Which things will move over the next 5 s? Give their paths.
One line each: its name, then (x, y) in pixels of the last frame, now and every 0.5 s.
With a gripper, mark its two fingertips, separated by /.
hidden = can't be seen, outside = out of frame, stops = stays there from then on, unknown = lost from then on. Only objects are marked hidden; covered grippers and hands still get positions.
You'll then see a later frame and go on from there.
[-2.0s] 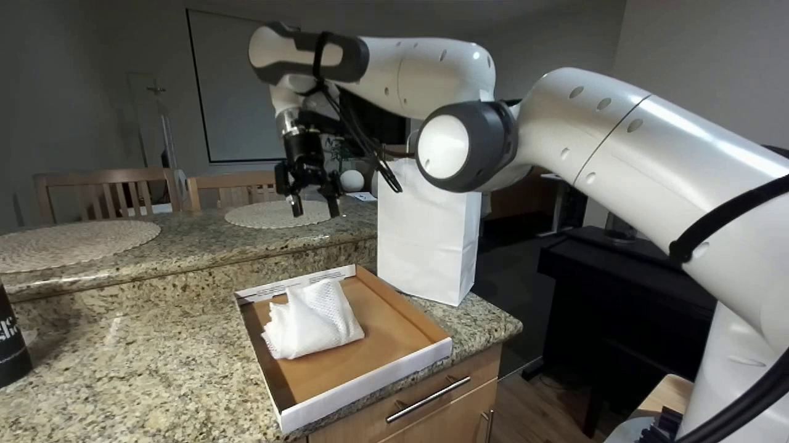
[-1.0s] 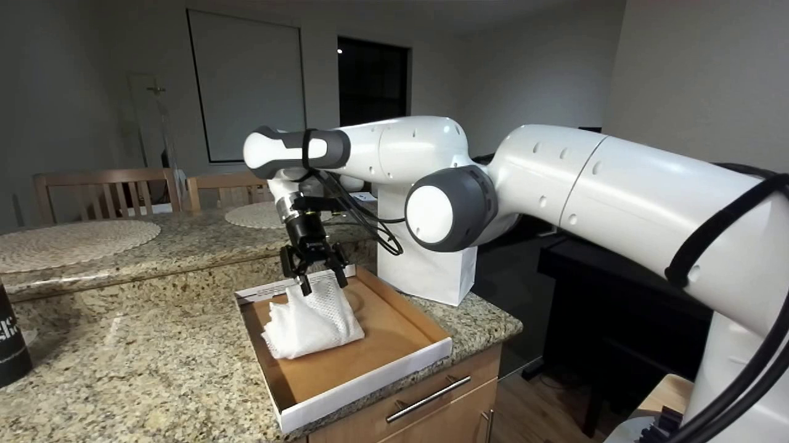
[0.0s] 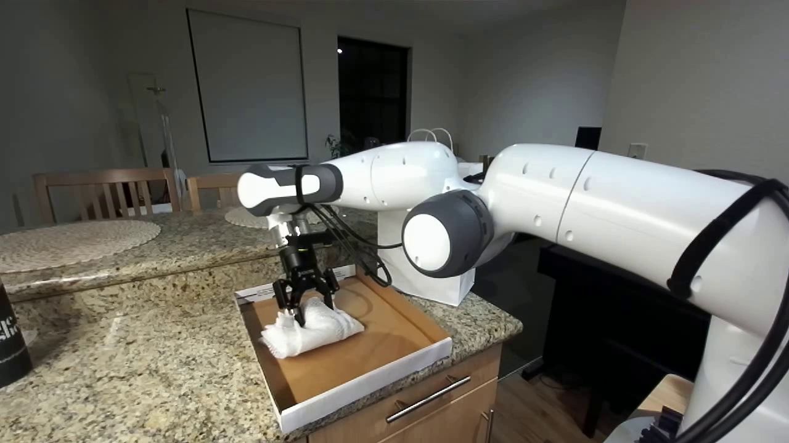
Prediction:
white folded cloth: (311, 330) (312, 327) (311, 325) (302, 305) (296, 250) (288, 176) (311, 101) (386, 57) (497, 86) (489, 94) (481, 102)
gripper: (331, 314)/(303, 325) (324, 316)/(310, 322) (318, 315)/(312, 317) (307, 291)/(302, 292) (301, 237)/(295, 237) (293, 160)/(287, 159) (327, 85)/(321, 82) (401, 47)/(396, 44) (505, 72)/(500, 71) (514, 100)/(509, 99) (488, 92)/(484, 90)

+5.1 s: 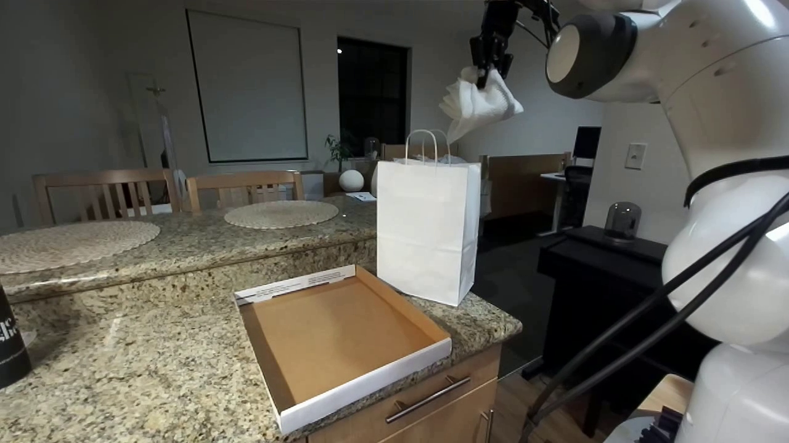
white folded cloth: (480, 103) (455, 98) (440, 105) (434, 123) (432, 134) (442, 142) (442, 144) (427, 146) (415, 148) stops
gripper: (485, 91)/(482, 89) (462, 85)/(459, 83) (447, 92)/(444, 91) (440, 113)/(437, 112) (435, 120)/(431, 120) (447, 130)/(443, 131) (440, 134)/(437, 135) (421, 137)/(418, 138) (408, 137)/(400, 140) (410, 130)/(390, 136) (420, 114)/(395, 121)

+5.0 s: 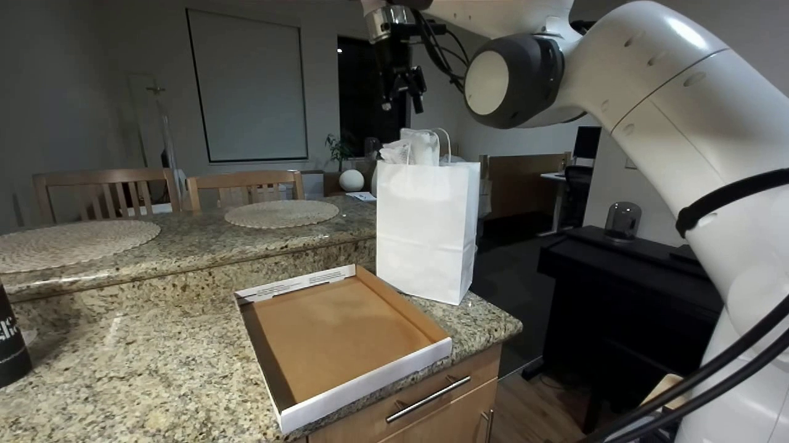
white folded cloth: (411, 153) (411, 153) (413, 156) (425, 158) (438, 153) (443, 154) (441, 160) stops
white paper bag: (425, 229) (425, 229) (427, 229) (430, 229) (443, 230) stops
gripper: (420, 114)/(395, 121) (425, 124)/(400, 127) (433, 139)/(409, 146) (456, 137)/(435, 153) (475, 122)/(461, 138) (474, 113)/(468, 125) (470, 115)/(464, 123) (463, 101)/(459, 102) (441, 78)/(437, 68) (386, 55)/(374, 30) (351, 39)/(333, 11)

